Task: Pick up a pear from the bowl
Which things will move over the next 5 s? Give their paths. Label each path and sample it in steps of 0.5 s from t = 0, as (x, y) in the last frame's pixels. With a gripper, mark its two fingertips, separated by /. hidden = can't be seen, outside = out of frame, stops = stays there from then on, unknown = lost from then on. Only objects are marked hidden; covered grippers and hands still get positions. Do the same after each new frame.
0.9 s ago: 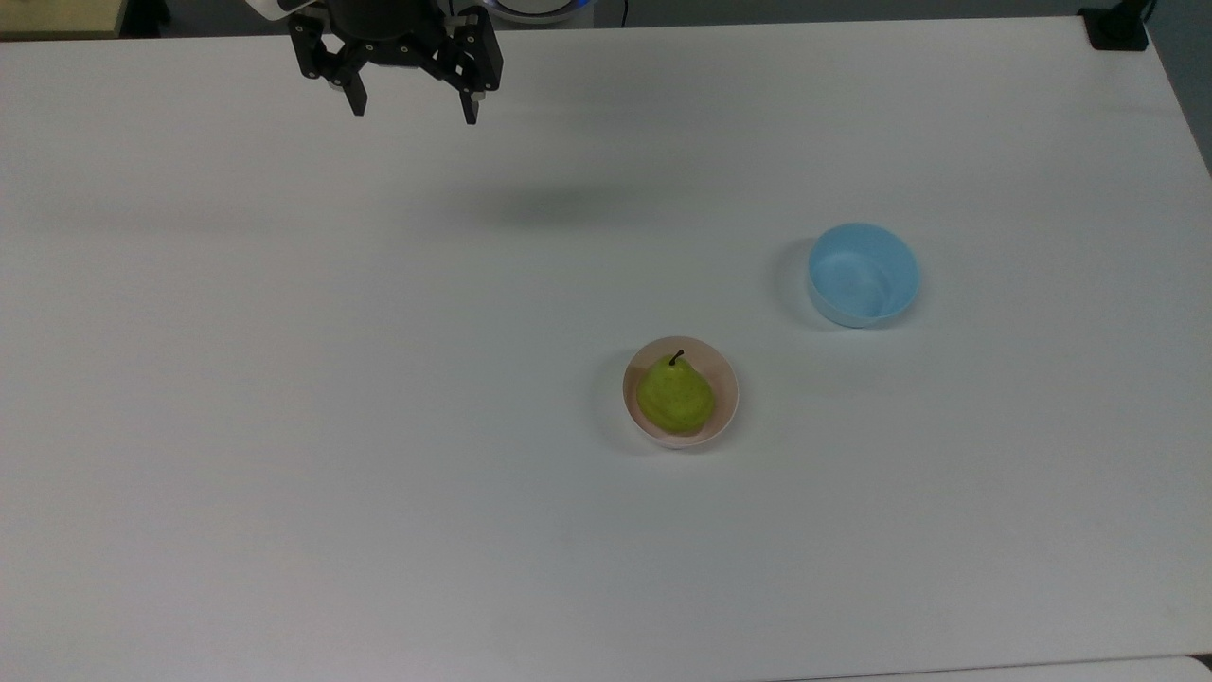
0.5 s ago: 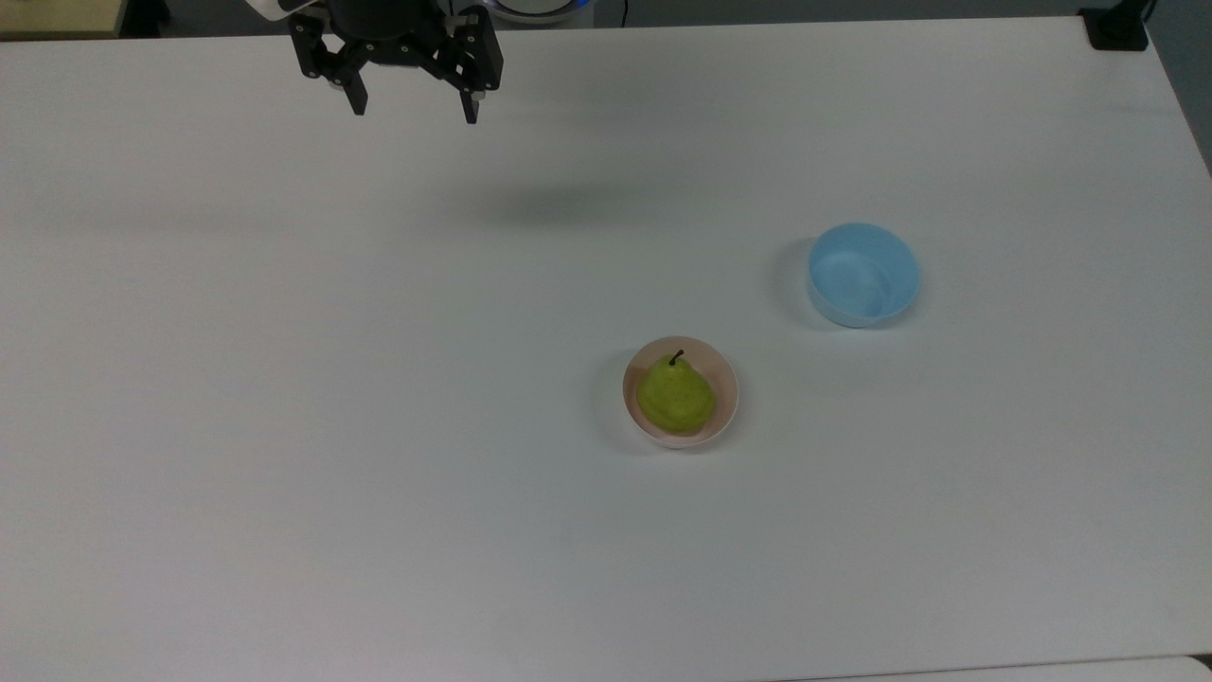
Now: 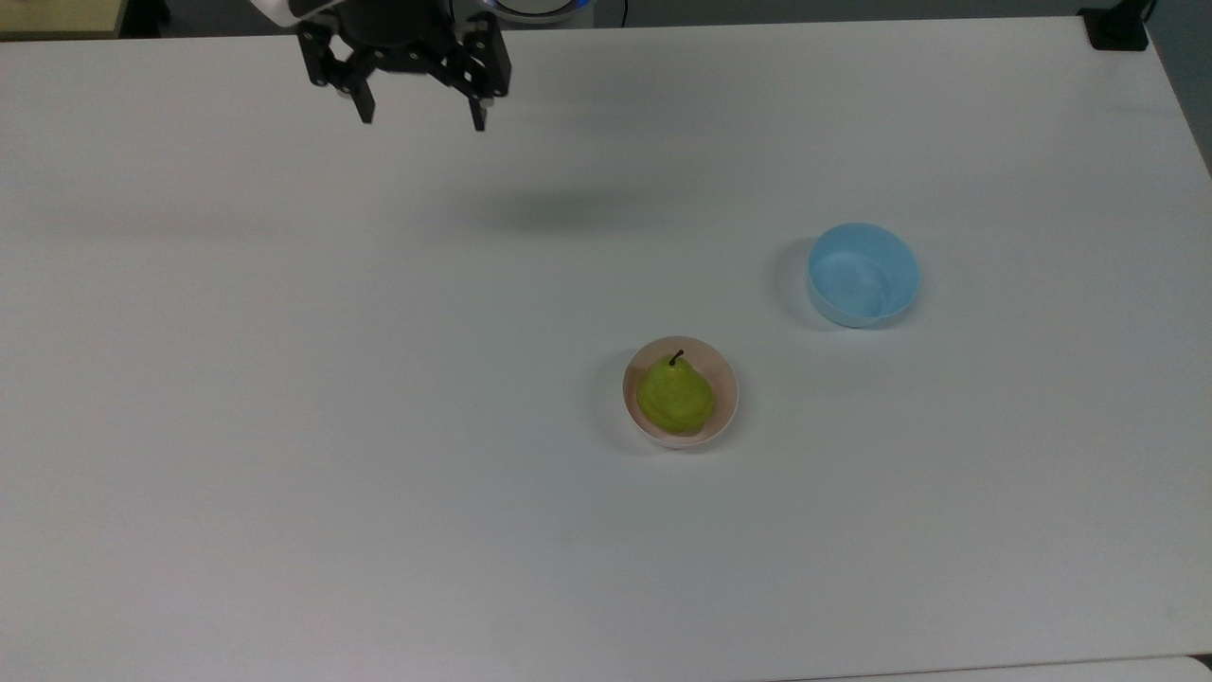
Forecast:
green pear: (676, 394) (676, 394) (676, 394) (676, 394) (675, 397) (682, 395) (633, 355) (469, 331) (432, 354) stops
black two-finger gripper: (367, 121)/(481, 131) (548, 255)/(658, 248) (638, 345)/(738, 339) (638, 377)/(722, 371) (638, 395)/(711, 389) (643, 395)/(719, 389) (593, 355)/(673, 352) (428, 327)/(509, 333) (391, 347)/(467, 353) (365, 332)/(461, 339) (335, 286)/(441, 297)

